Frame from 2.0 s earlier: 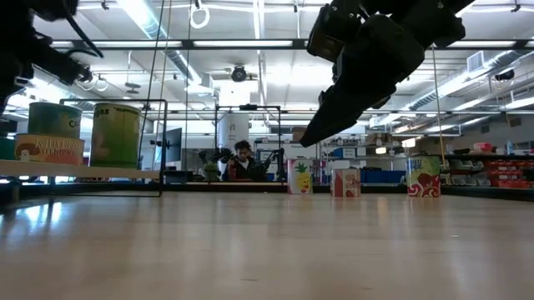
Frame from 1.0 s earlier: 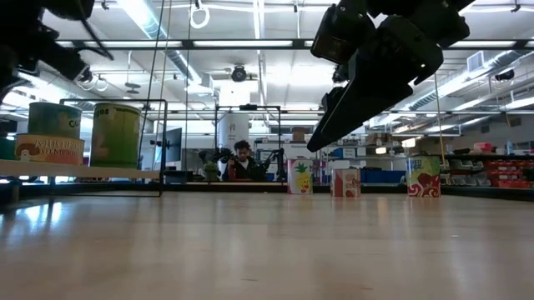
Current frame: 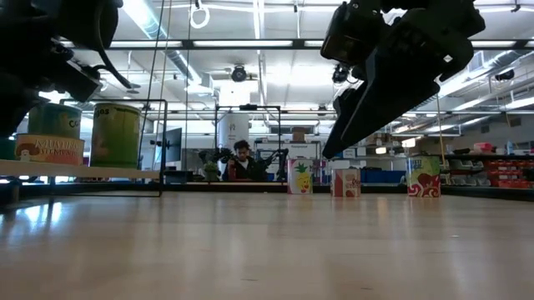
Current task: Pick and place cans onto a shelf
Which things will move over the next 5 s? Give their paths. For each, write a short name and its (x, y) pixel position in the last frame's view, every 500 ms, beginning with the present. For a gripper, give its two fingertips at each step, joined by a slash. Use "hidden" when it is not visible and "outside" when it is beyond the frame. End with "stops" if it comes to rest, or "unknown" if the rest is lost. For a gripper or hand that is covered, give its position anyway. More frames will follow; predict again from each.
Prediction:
robot's left gripper: outside outside (12, 134)/(12, 134) (50, 152)/(50, 152) (68, 150)/(68, 150) (66, 150)/(66, 150) (83, 136)/(82, 136) (124, 47)/(123, 43) outside outside (299, 4)/outside
robot's right gripper: (343, 143)/(325, 156) (343, 143)/(325, 156) (344, 143)/(325, 156) (345, 144)/(325, 156) (345, 144)/(325, 156) (342, 137)/(321, 152) (321, 58)/(298, 88) (335, 39)/(331, 59) (393, 83)/(410, 86) (351, 139)/(371, 146) (334, 171)/(348, 172)

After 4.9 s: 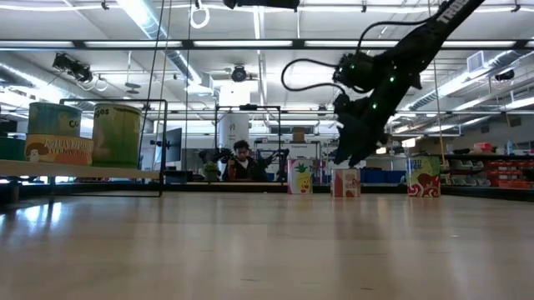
diced tomatoes can: (345, 182) (303, 156) (261, 129) (219, 103) (203, 169) (204, 184) (213, 185) (236, 185) (241, 186) (209, 185) (183, 158)
robot's left gripper: (299, 4)/outside (298, 4)/outside outside outside outside (123, 36)/outside (161, 161)/(155, 160) (190, 210)/(179, 227) (211, 215)/(199, 228) (240, 206)/(232, 222) (223, 194)/(214, 197)
robot's right gripper: (334, 163)/(349, 165) (332, 190)/(345, 188) (298, 148)/(304, 154) (214, 104)/(213, 115) (202, 169)/(195, 163) (291, 102)/(274, 107) (360, 119)/(345, 127) (359, 122)/(343, 131) (329, 171)/(308, 168) (266, 163)/(261, 162) (282, 185)/(273, 177)

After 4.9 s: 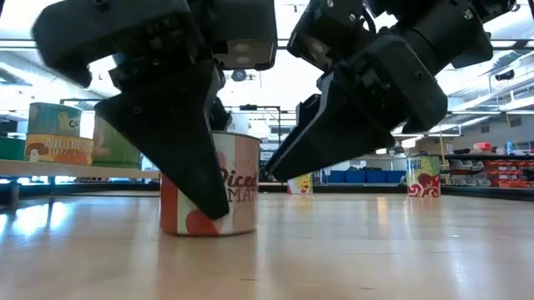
diced tomatoes can: (209, 183) (78, 58) (65, 63) (29, 81) (6, 101) (7, 101) (7, 103) (6, 106) (3, 115) (1, 123) (0, 125)
robot's left gripper: (235, 207)/(229, 216) (116, 102)/(70, 83) (97, 96)/(84, 77) (12, 106)/(36, 97) outside/(4, 124) outside/(2, 121) outside outside outside outside outside
robot's right gripper: (273, 175)/(267, 170) (293, 198)/(285, 188) (282, 194)/(284, 190) (273, 195)/(278, 189) (289, 208)/(290, 201) (296, 211)/(295, 205) (306, 216)/(301, 209) stops

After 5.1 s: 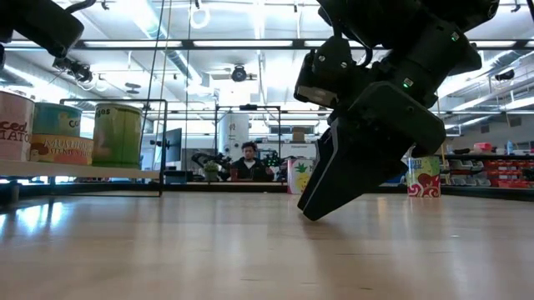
robot's left gripper: outside outside (18, 84)/(12, 70) outside outside outside outside outside outside outside outside
robot's right gripper: (309, 217)/(302, 210) (309, 217)/(303, 210) (308, 217)/(302, 210) (309, 218)/(303, 211) (309, 218)/(303, 211) (310, 219)/(303, 211) (310, 219)/(303, 211) (312, 220)/(304, 212) (312, 220)/(305, 212) (321, 198)/(309, 195) (311, 106)/(320, 109)

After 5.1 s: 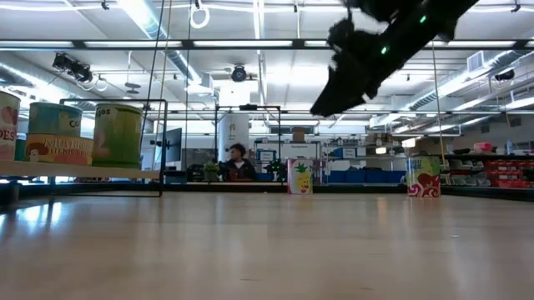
pineapple can: (300, 177) (300, 177) (300, 177) (292, 175) (265, 171) (237, 153) (240, 142) (258, 164) (257, 164) (253, 163) (236, 164)
robot's left gripper: outside (250, 24)/(250, 24) (255, 43)/(254, 43) (258, 44)/(258, 43) (232, 27)/(232, 26) (121, 33)/(114, 9) outside (210, 11)/outside (251, 96)/(211, 80) (270, 103)/(234, 109) (265, 125)/(236, 114)
robot's right gripper: (311, 112)/(323, 114) (301, 144)/(313, 140) (286, 158)/(295, 156) (290, 171)/(298, 170) (262, 162)/(263, 165) (222, 137)/(219, 145) (230, 109)/(213, 121) (274, 95)/(245, 117) (320, 148)/(307, 147) (289, 122)/(282, 138) (282, 117)/(274, 135)

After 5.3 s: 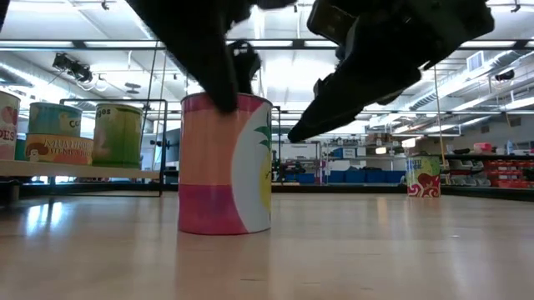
orange mushroom can: (59, 150) (59, 150) (59, 150) (59, 150) (59, 150) (59, 150) (57, 149) (55, 149) (52, 149) (49, 148) (47, 148)
pineapple can: (225, 164) (214, 162) (117, 4) hidden hidden hidden hidden hidden hidden hidden hidden
robot's left gripper: (254, 135)/(234, 114) (235, 144)/(204, 129) (137, 5)/outside outside outside outside outside outside outside outside (85, 54)/(84, 46)
robot's right gripper: (303, 121)/(290, 139) (339, 118)/(320, 133) (352, 89)/(345, 104) (359, 86)/(347, 103) (362, 82)/(348, 102) (367, 80)/(350, 103) (366, 80)/(350, 103) (367, 80)/(350, 103) (367, 80)/(350, 103) (360, 84)/(348, 101) (356, 63)/(359, 69)

